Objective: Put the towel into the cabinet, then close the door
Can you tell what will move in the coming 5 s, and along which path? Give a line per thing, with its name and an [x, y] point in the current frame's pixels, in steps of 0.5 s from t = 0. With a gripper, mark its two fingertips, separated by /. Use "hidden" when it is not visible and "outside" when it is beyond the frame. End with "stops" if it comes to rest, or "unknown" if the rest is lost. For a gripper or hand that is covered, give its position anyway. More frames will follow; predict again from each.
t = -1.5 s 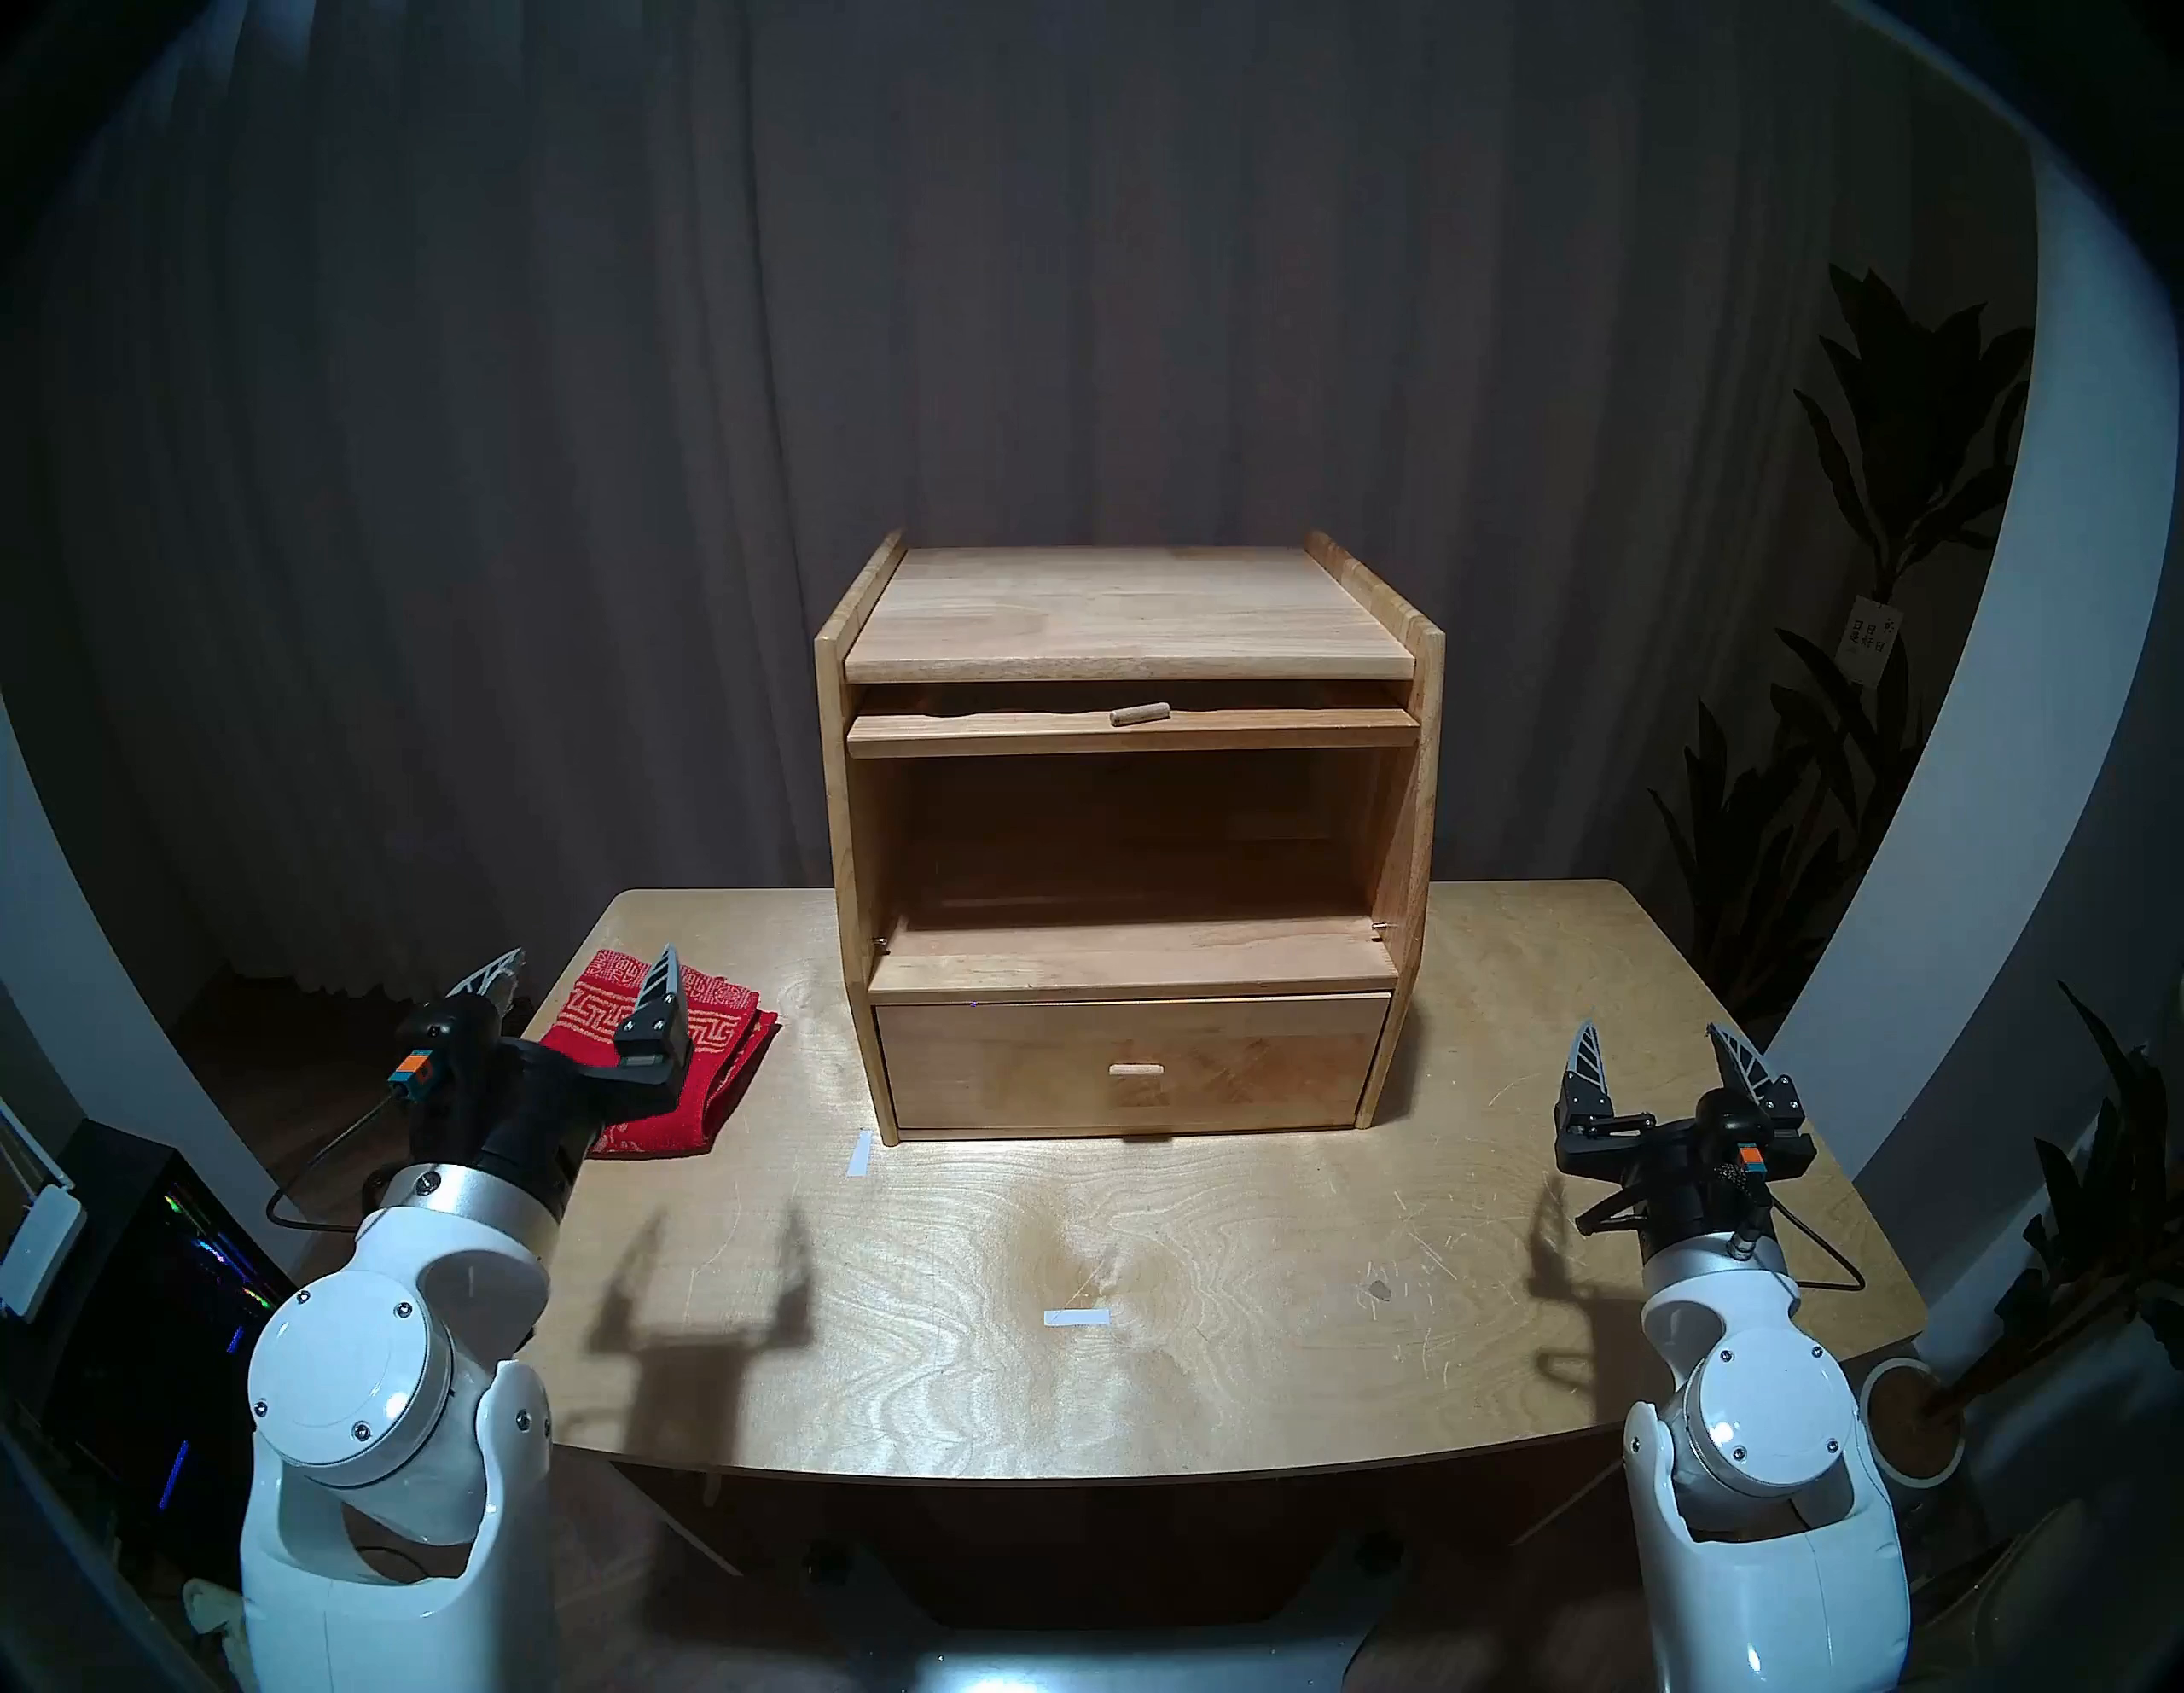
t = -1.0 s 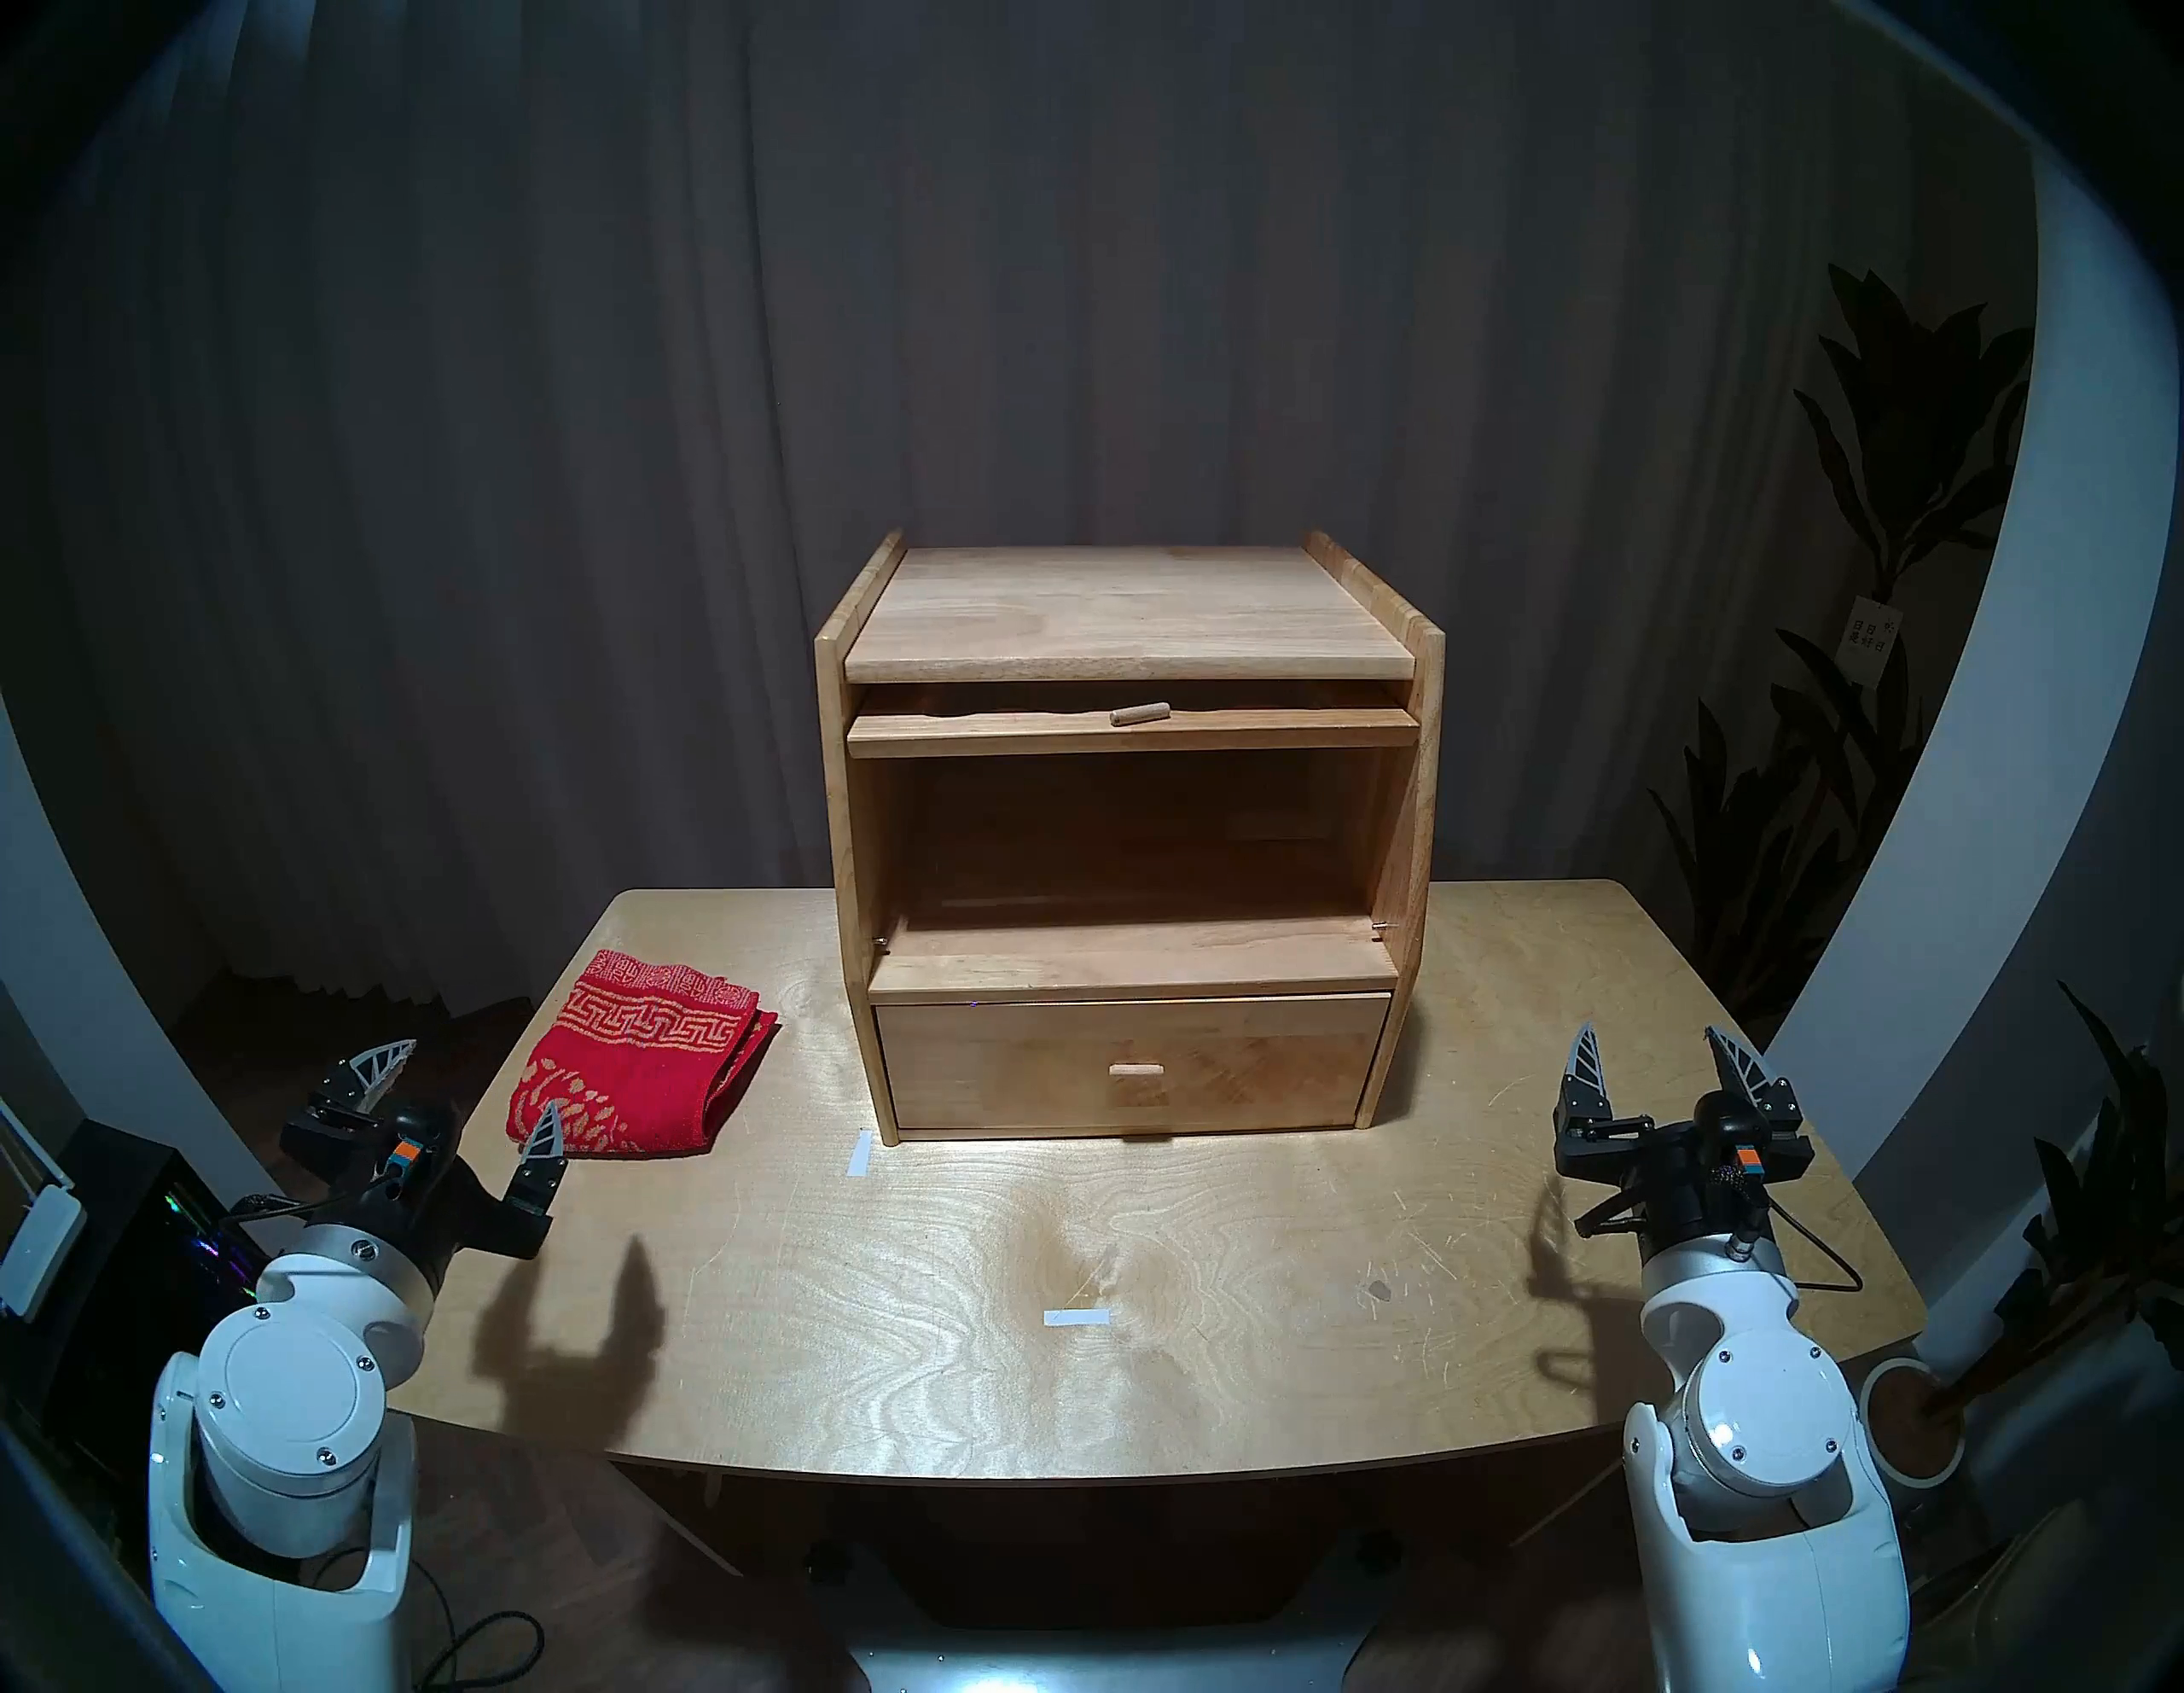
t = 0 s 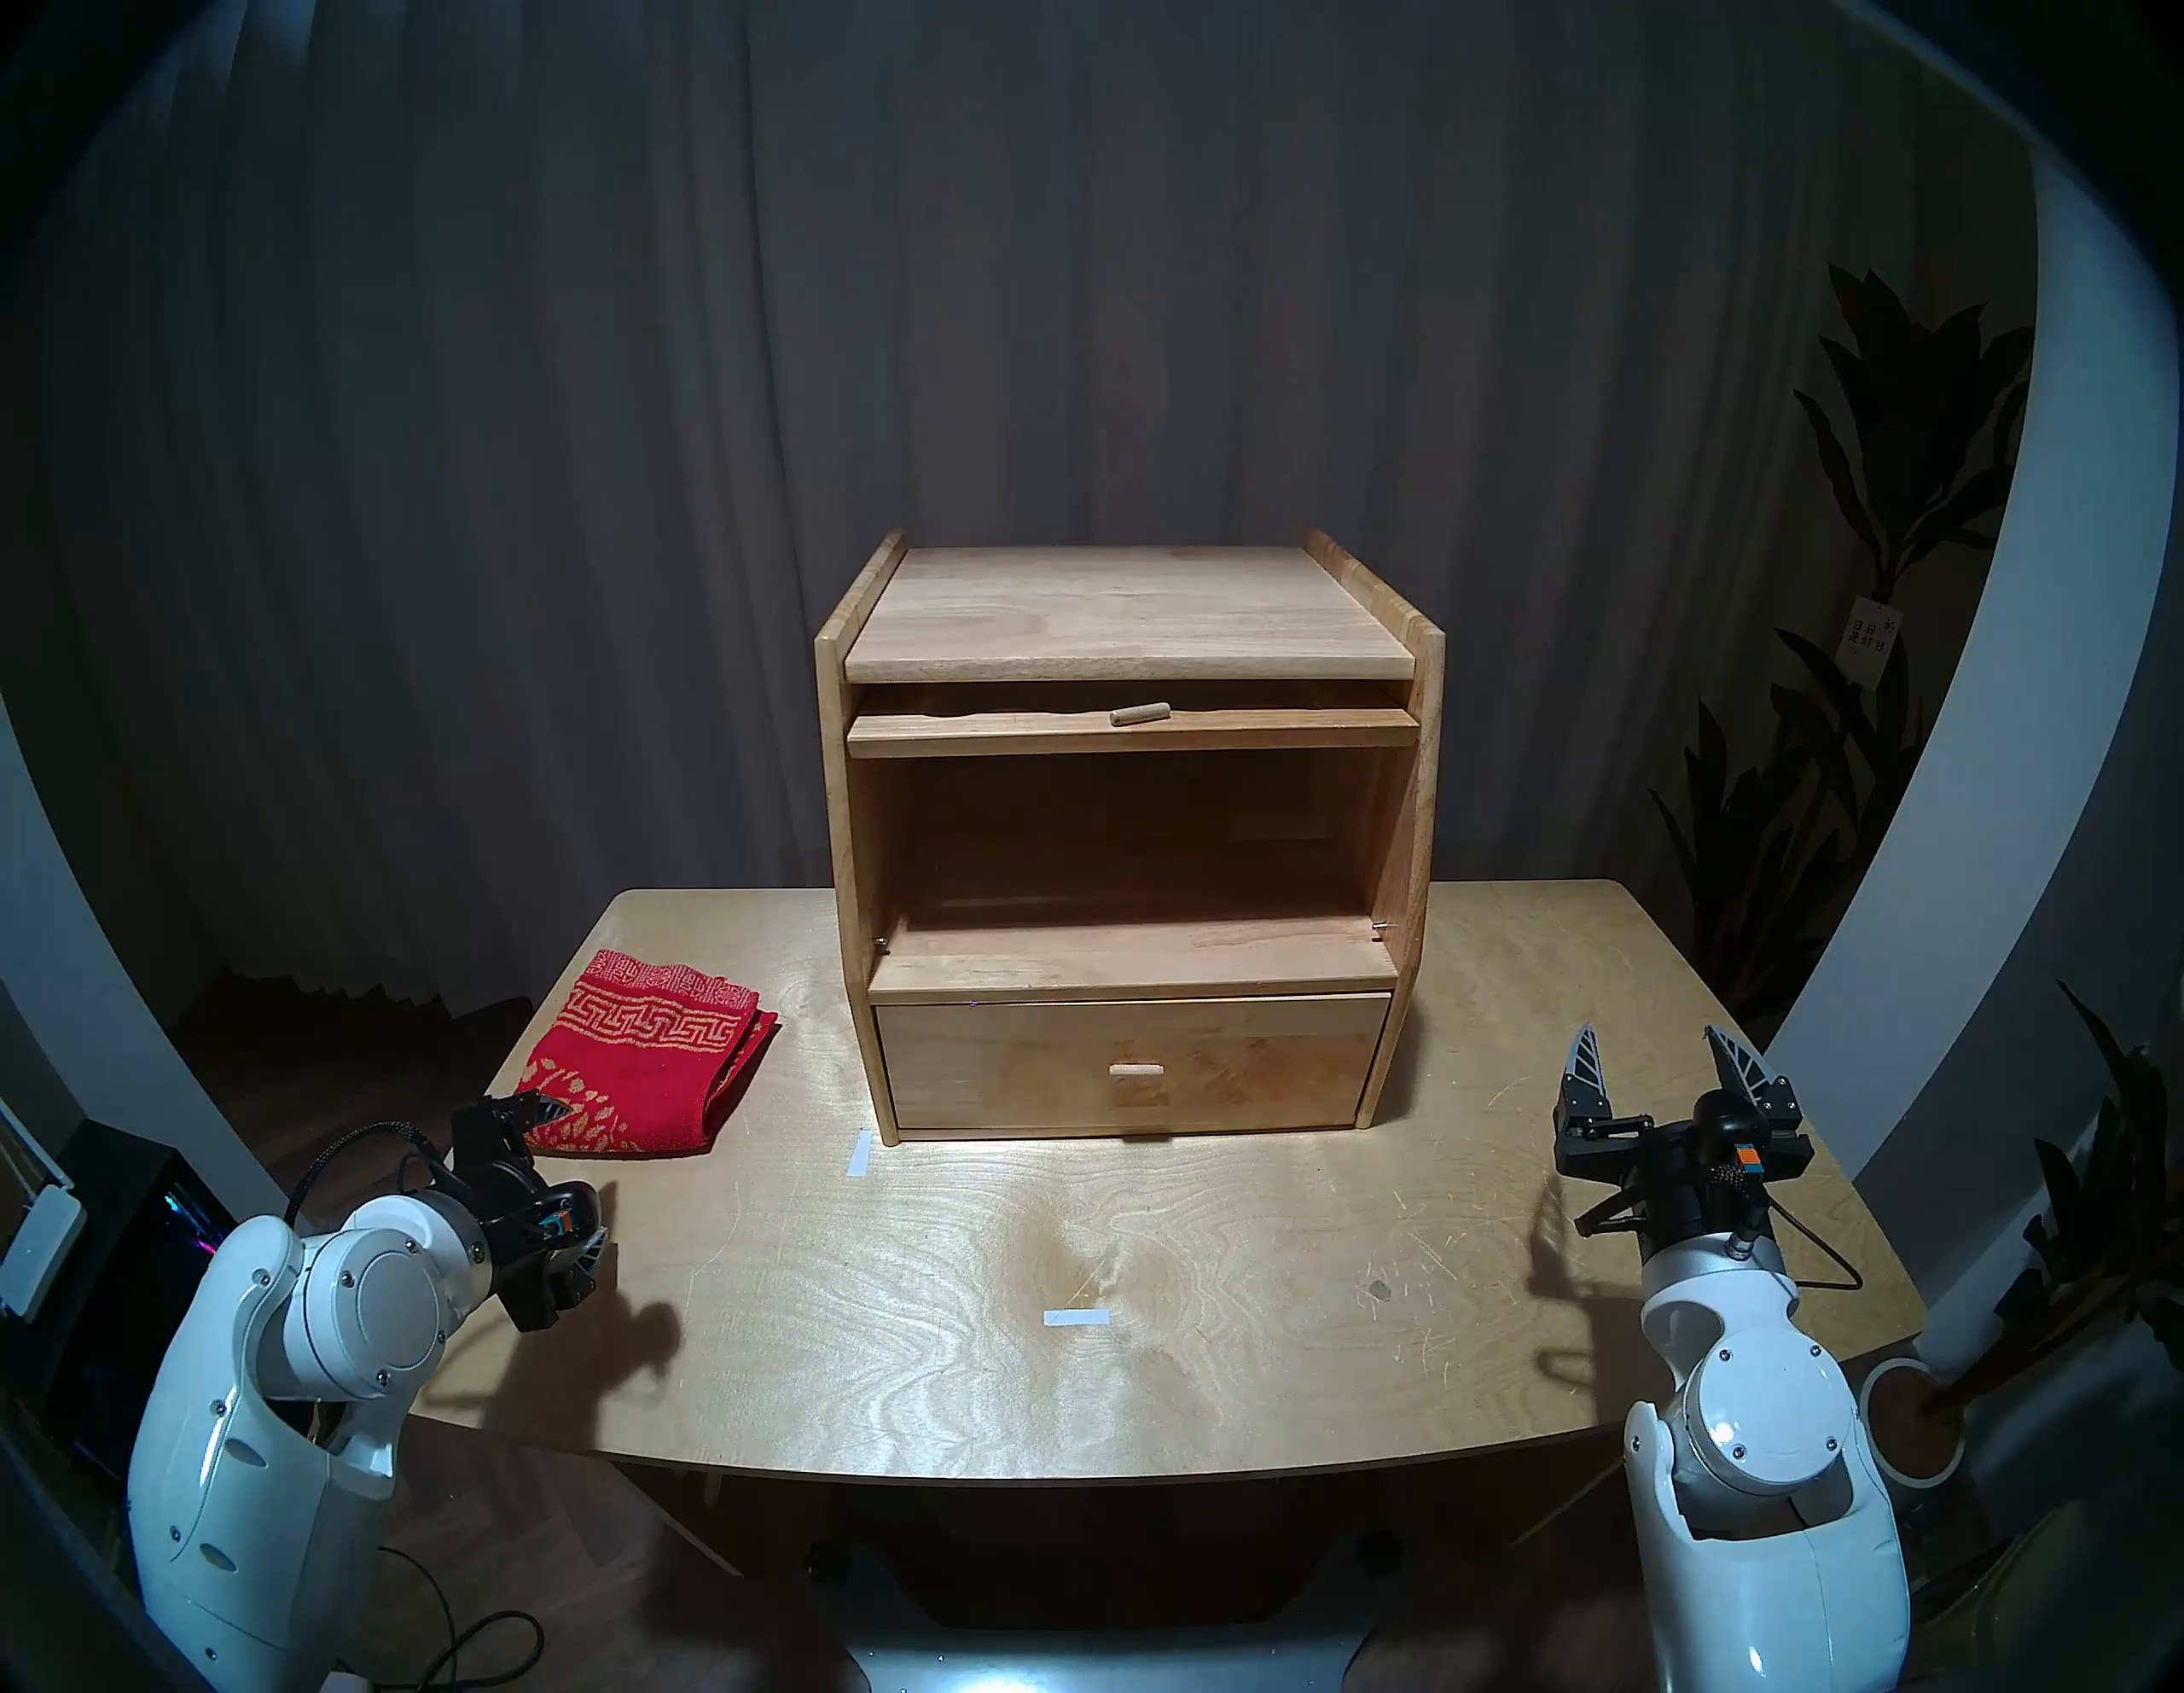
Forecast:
red patterned towel: [642, 1055] [642, 1055] [642, 1055] [697, 1036] [752, 1018] [779, 994] [806, 938] [1058, 892] [1231, 846] [1207, 821] [1176, 838]
robot's left gripper: [569, 1118]/[598, 1222] [587, 1114]/[601, 1213] [589, 1080]/[603, 1172] [627, 1107]/[628, 1112] [740, 1078]/[741, 1080] [739, 1015]/[741, 1017] [784, 928]/[787, 930] [1005, 913]/[1007, 915] [1131, 815]/[1134, 817] [1110, 836]/[1113, 837] [1156, 834]/[1159, 835]

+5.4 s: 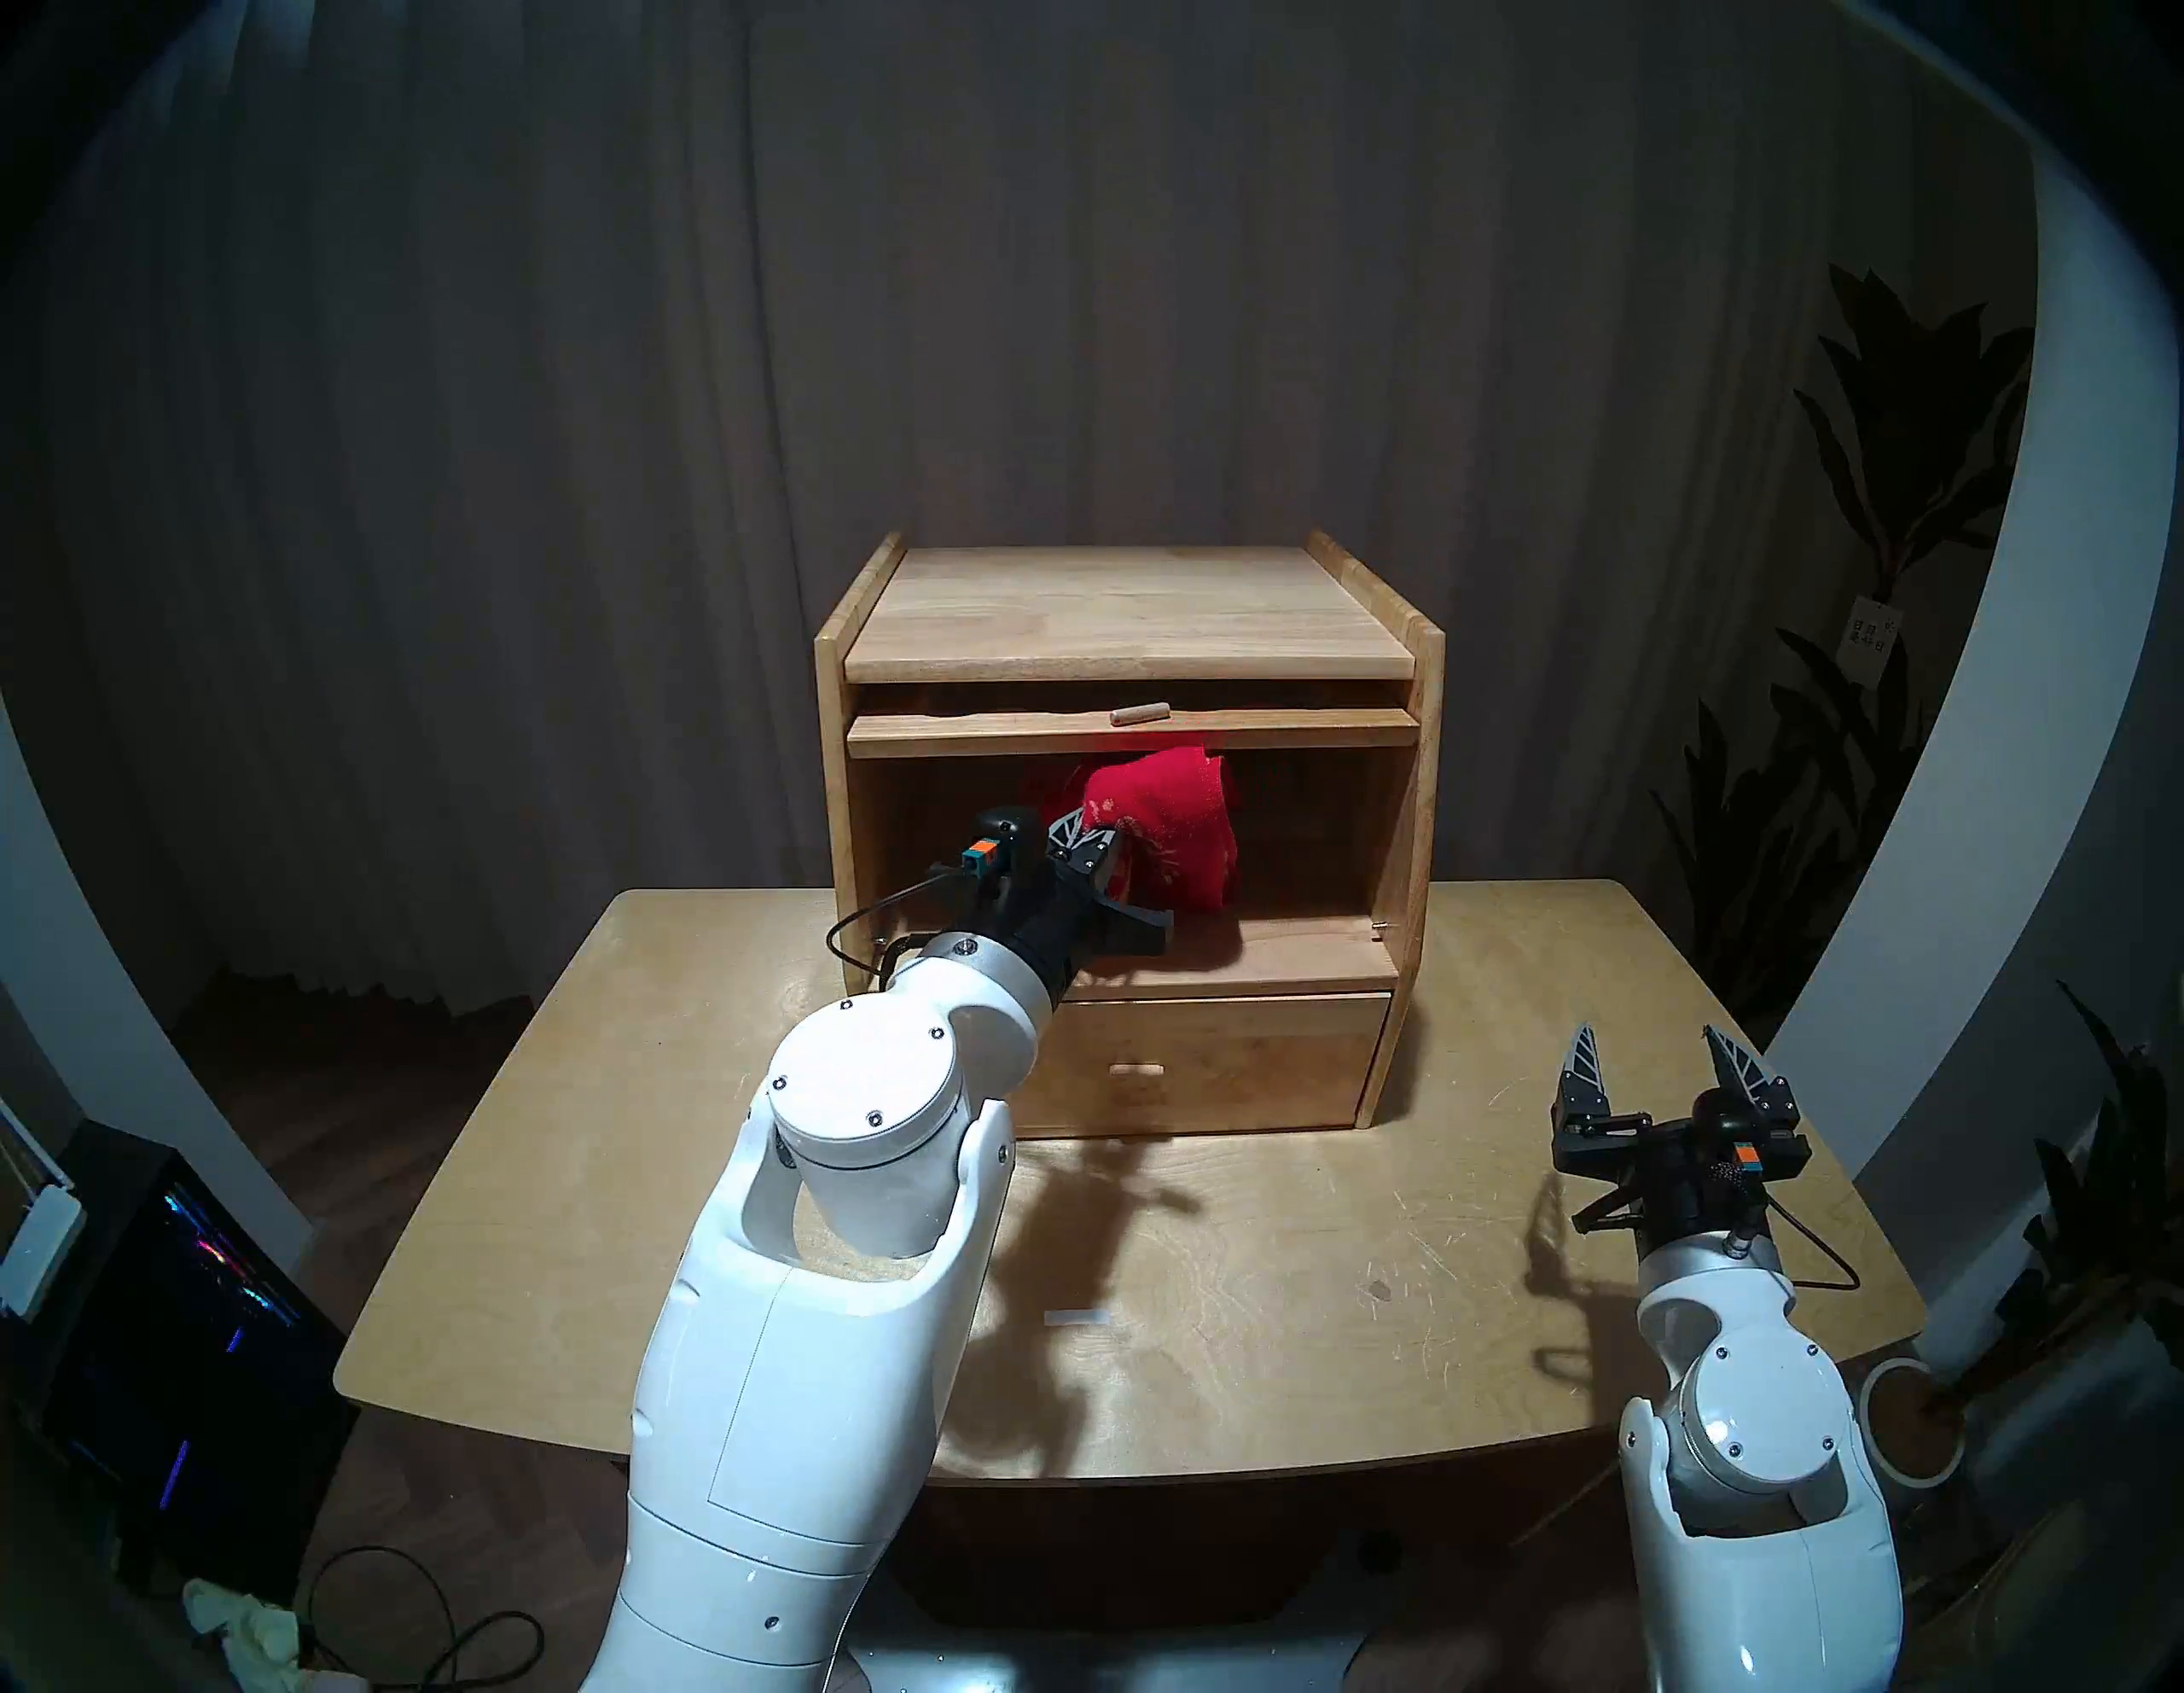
red patterned towel: [1143, 833] [1095, 827] [1077, 821] [1072, 811] [1082, 809] [1068, 806] [1077, 814] [1078, 816] [1078, 816] hidden [1078, 816]
robot's left gripper: [1108, 815]/[1111, 816] [1078, 857]/[1082, 857] [1067, 848]/[1070, 848] [1069, 831]/[1072, 831] [1089, 831]/[1092, 831] [1065, 810]/[1068, 810] [1062, 827]/[1091, 831] [1050, 866]/[1155, 877] [1126, 792]/[1243, 794] [1164, 706]/[1297, 701] [862, 628]/[998, 598]

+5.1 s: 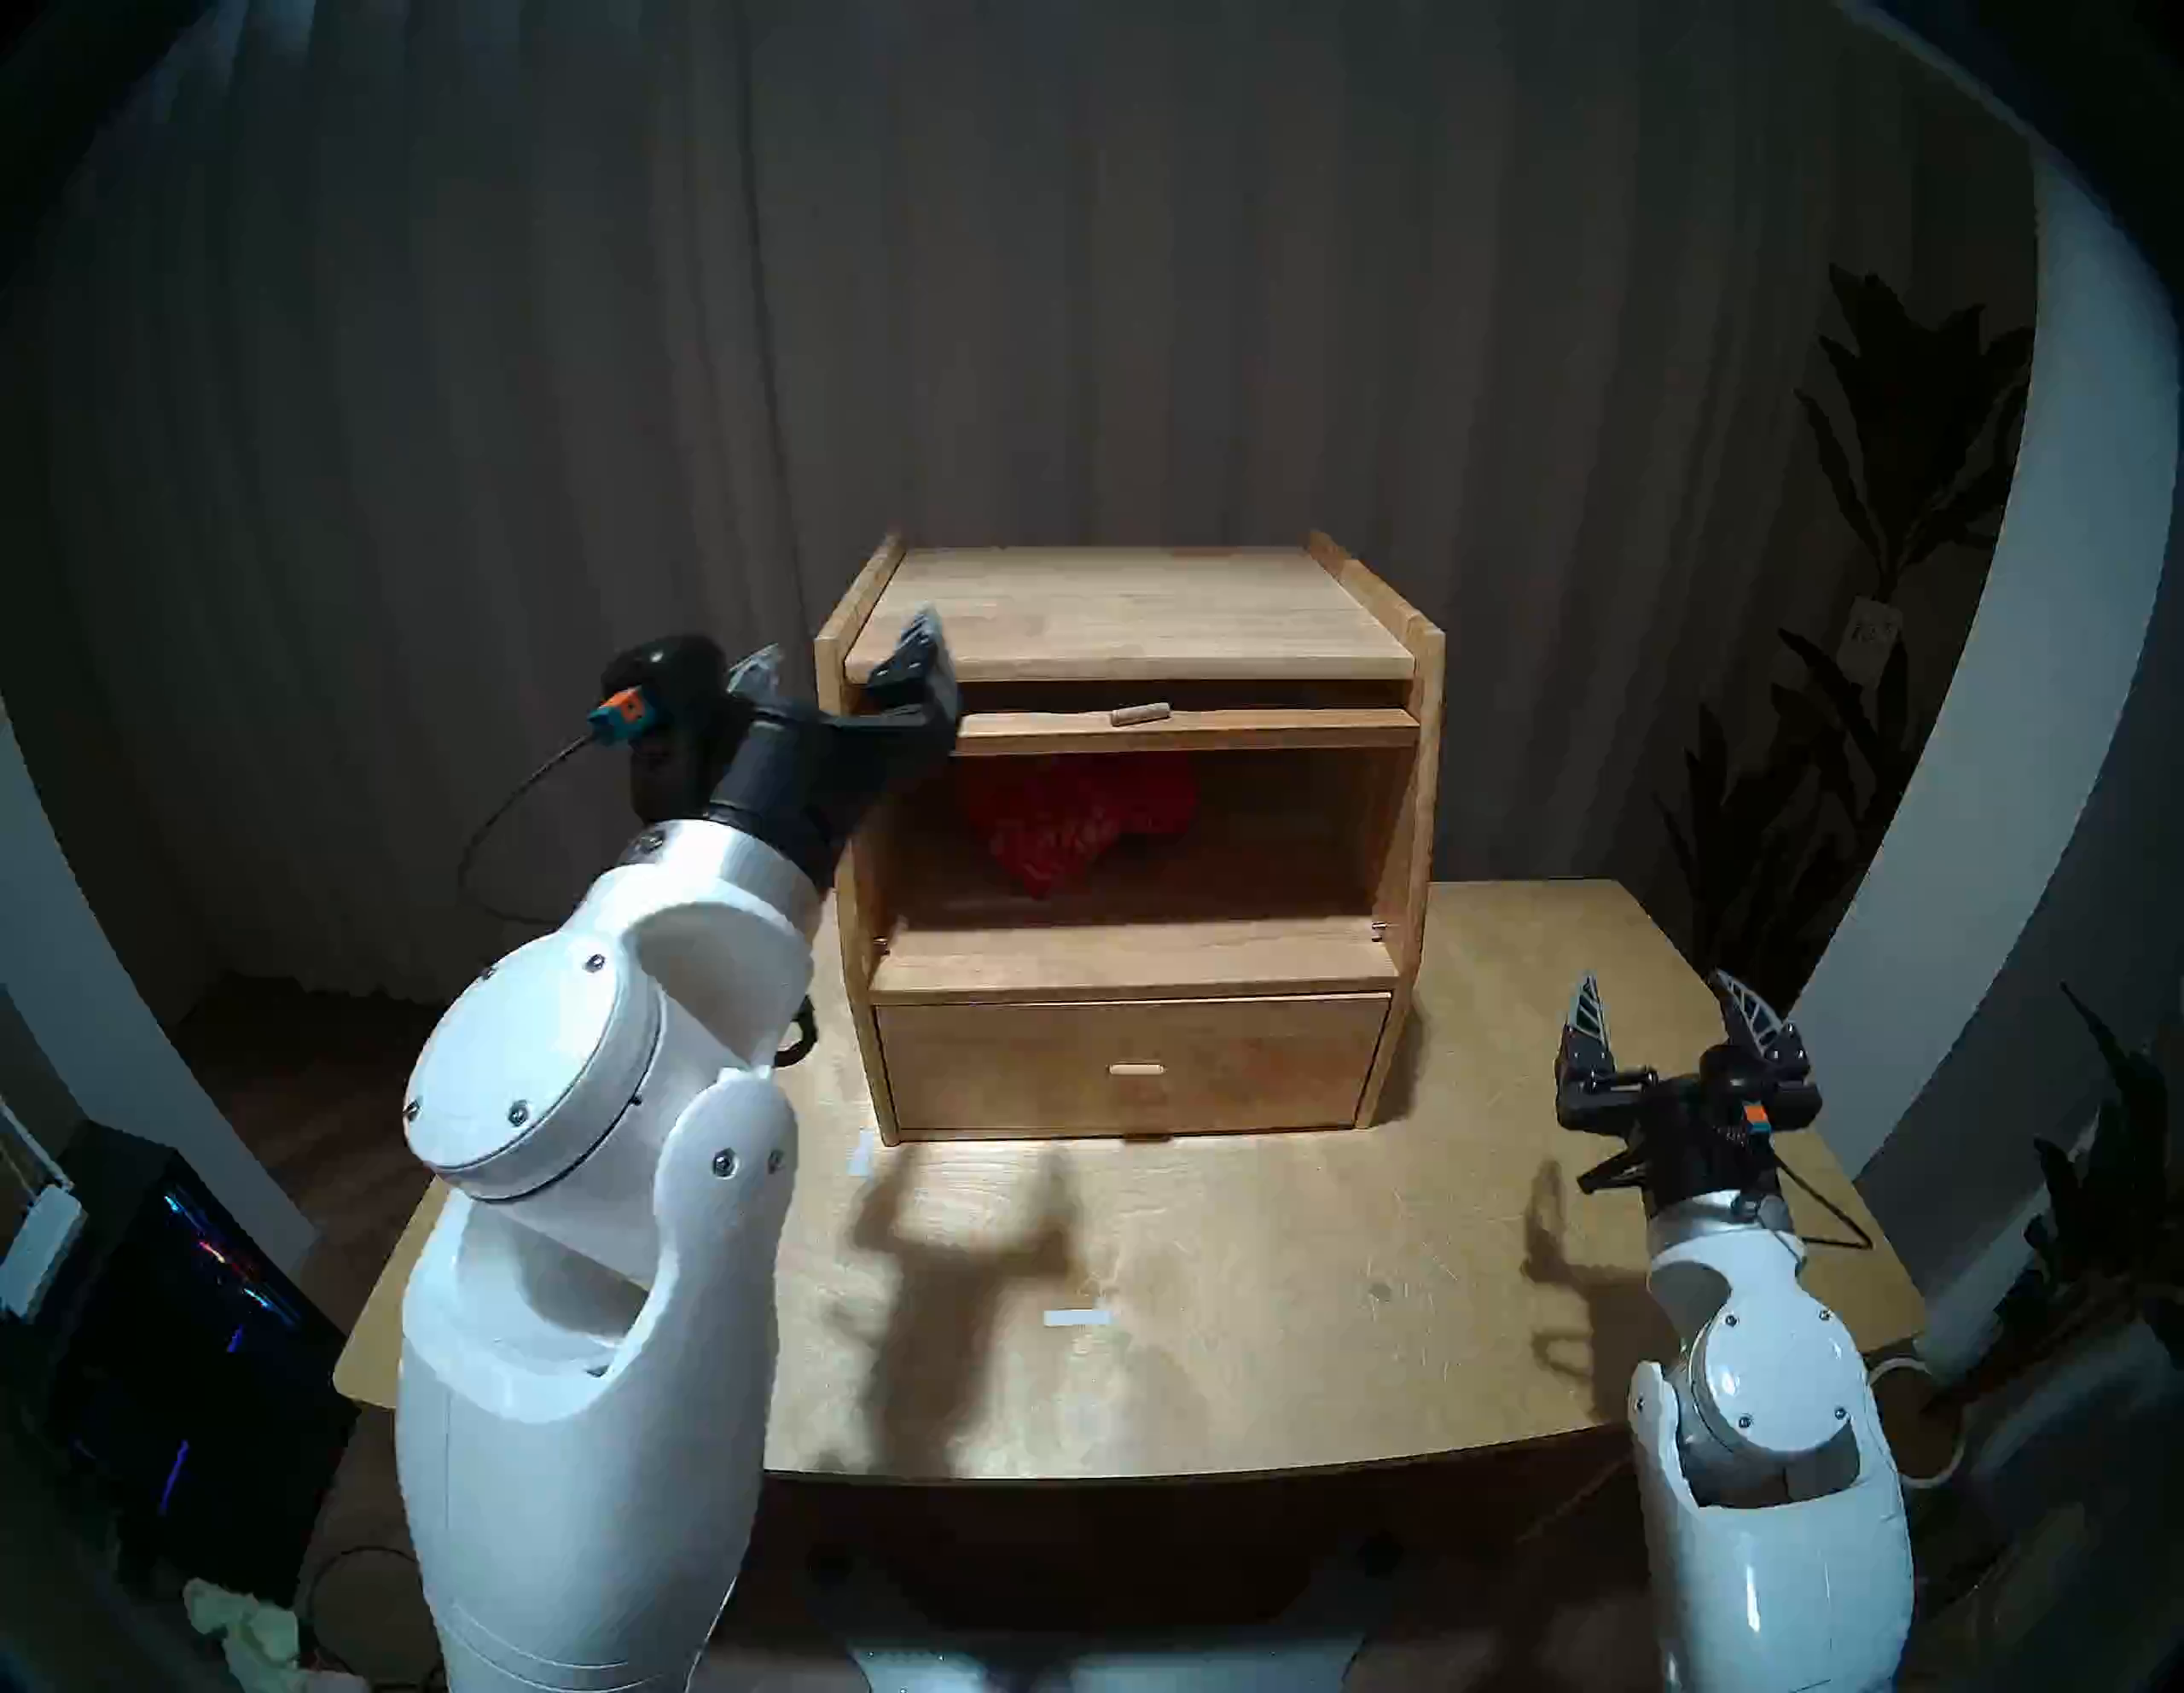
robot's left gripper: [794, 646]/[928, 614] [532, 815]/[664, 780] [417, 892]/[552, 858] [397, 898]/[534, 870] [397, 901]/[535, 877] [399, 902]/[538, 881] [393, 890]/[534, 873] stops
robot's right gripper: [1710, 980]/[1587, 980] [1623, 755]/[1480, 810] [1417, 776]/[1330, 888] [1338, 770]/[1289, 883] [1307, 703]/[1259, 814] [1283, 694]/[1243, 796] [1297, 681]/[1267, 776] [1261, 671]/[1255, 697] [1168, 699]/[1165, 718] [1195, 704]/[1191, 722] [1211, 727]/[1206, 744]

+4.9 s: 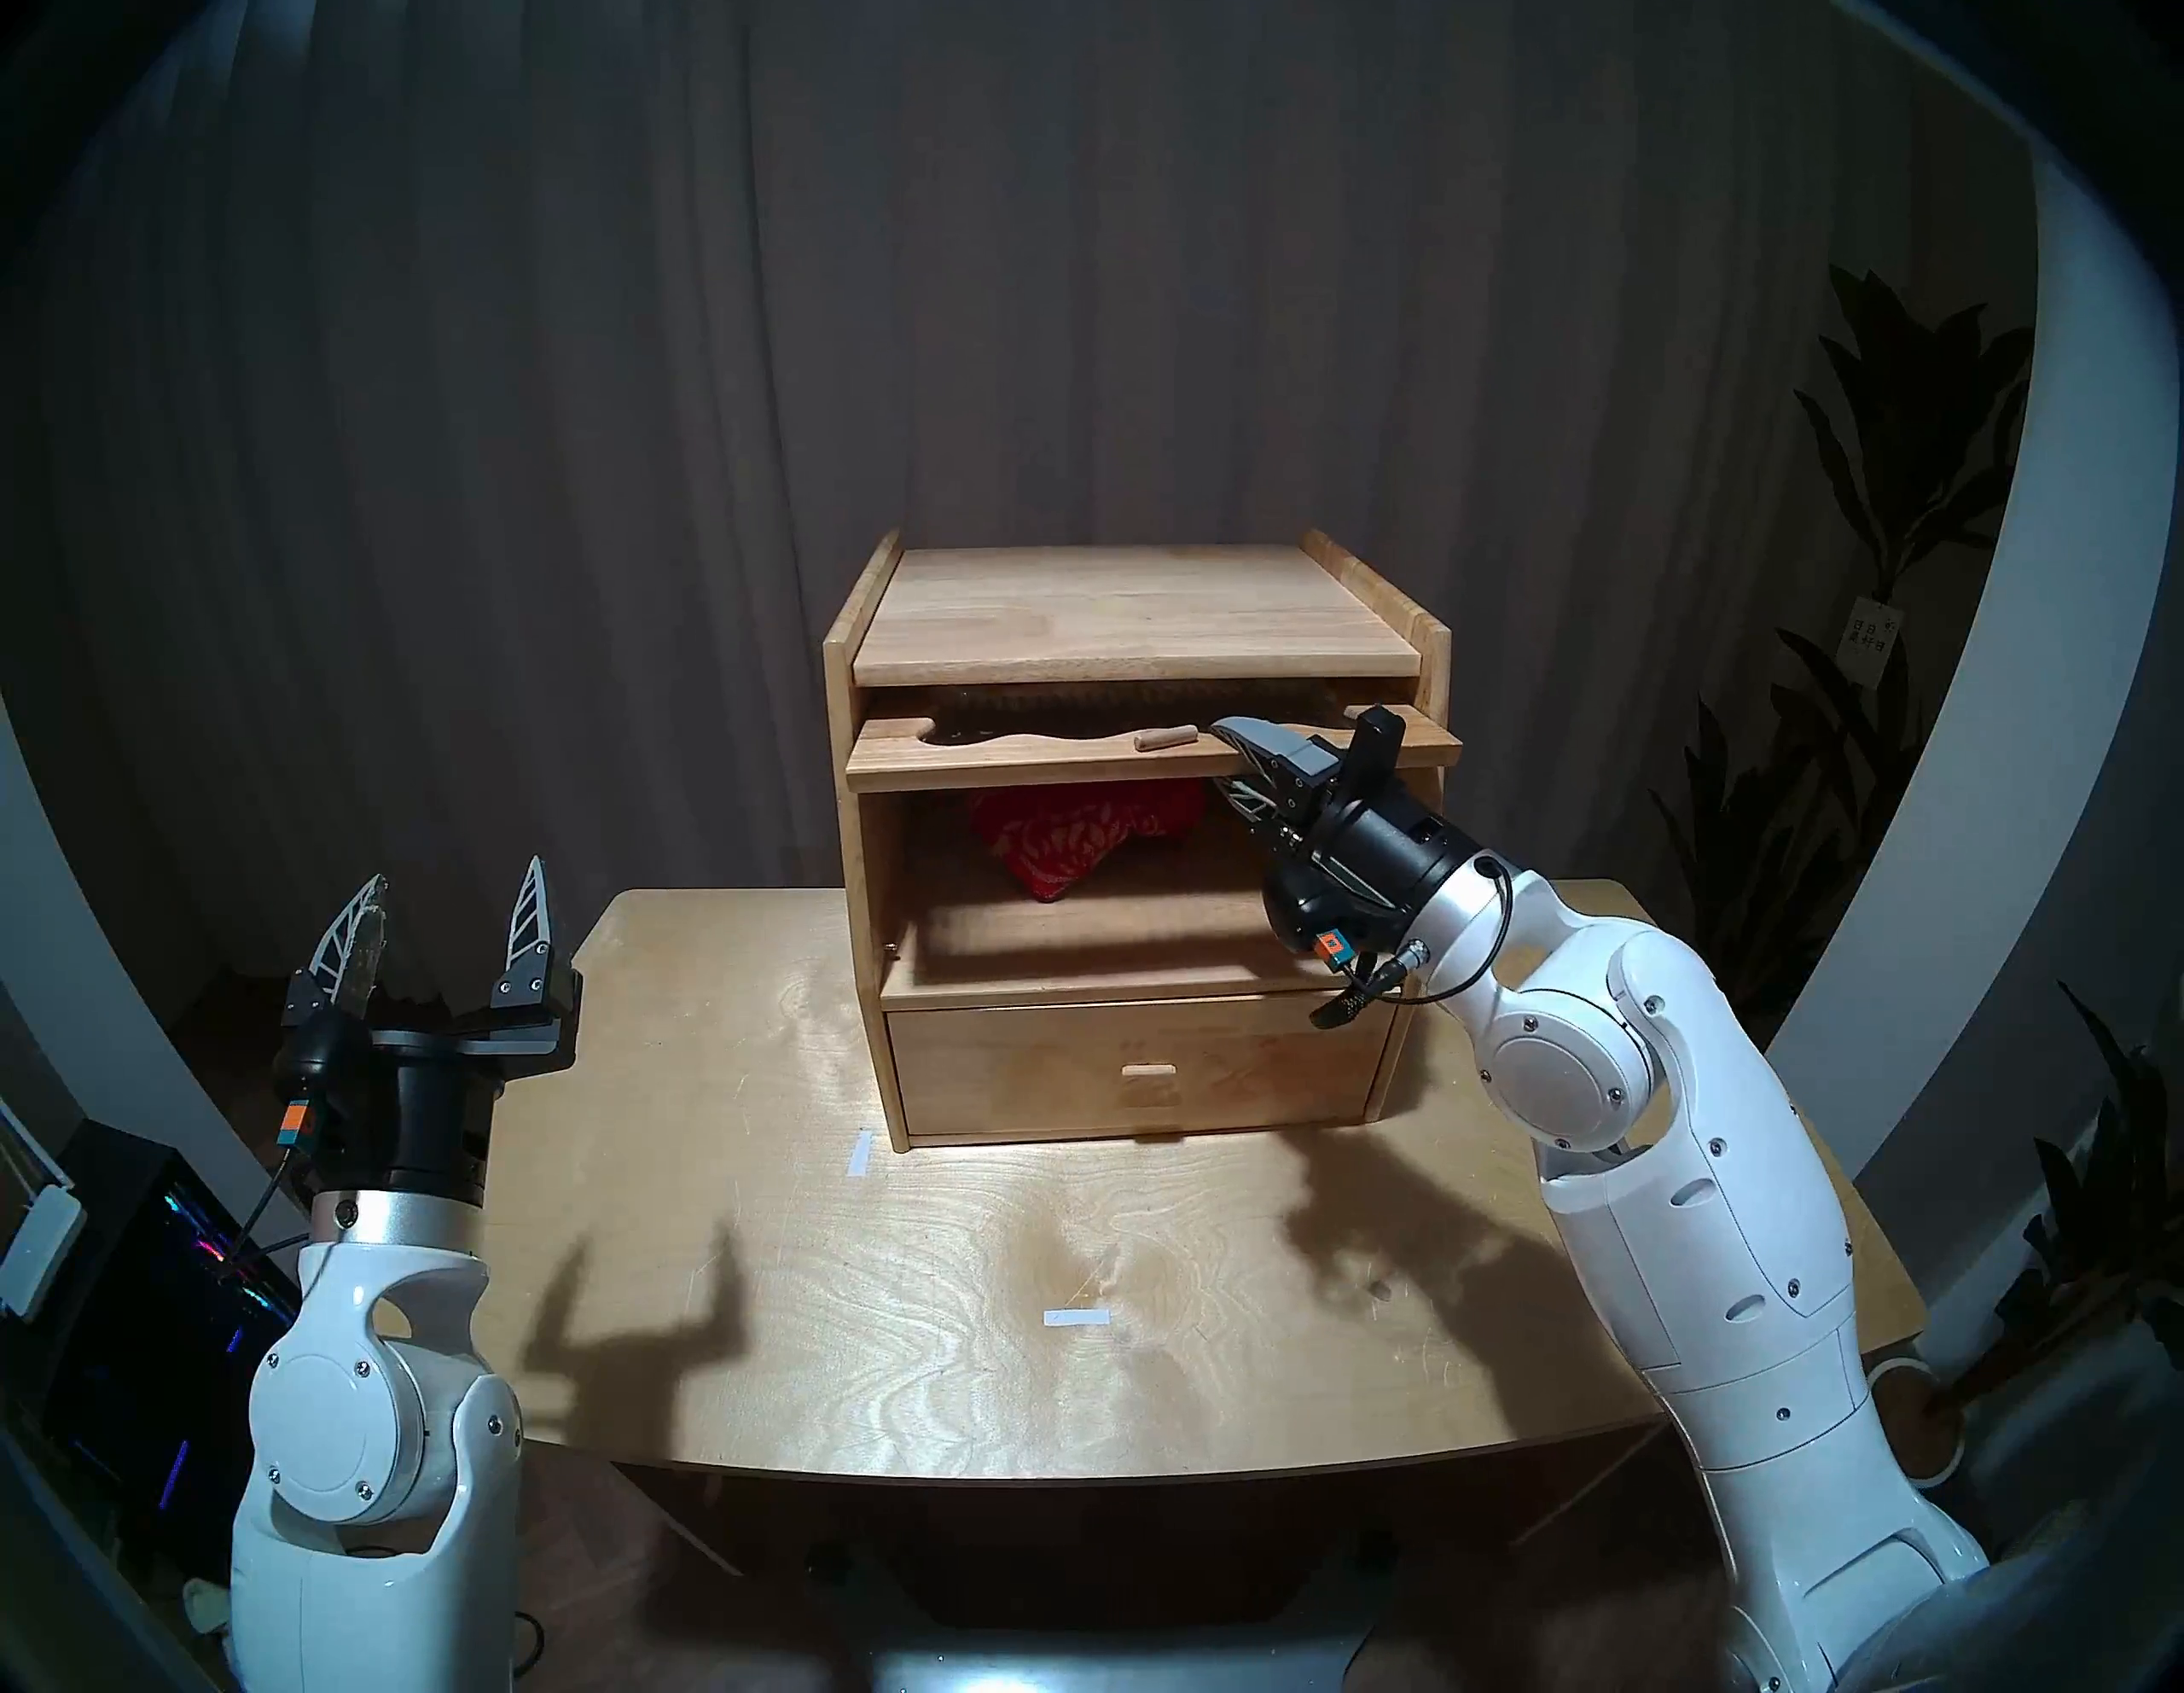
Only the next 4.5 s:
wooden cabinet door with wavy window: [1147, 717] [1147, 727] [1154, 749] [1163, 774] [1151, 812] [1140, 826] stops
robot's right gripper: [1216, 722]/[1211, 739] [1191, 744]/[1184, 762] [1205, 766]/[1198, 783] [1229, 804]/[1222, 820] [1237, 836]/[1224, 861] [1242, 808]/[1141, 947] [1599, 694]/[1428, 784] [1818, 871]/[1673, 890] [1843, 926]/[1727, 918] [1788, 863]/[1683, 859]

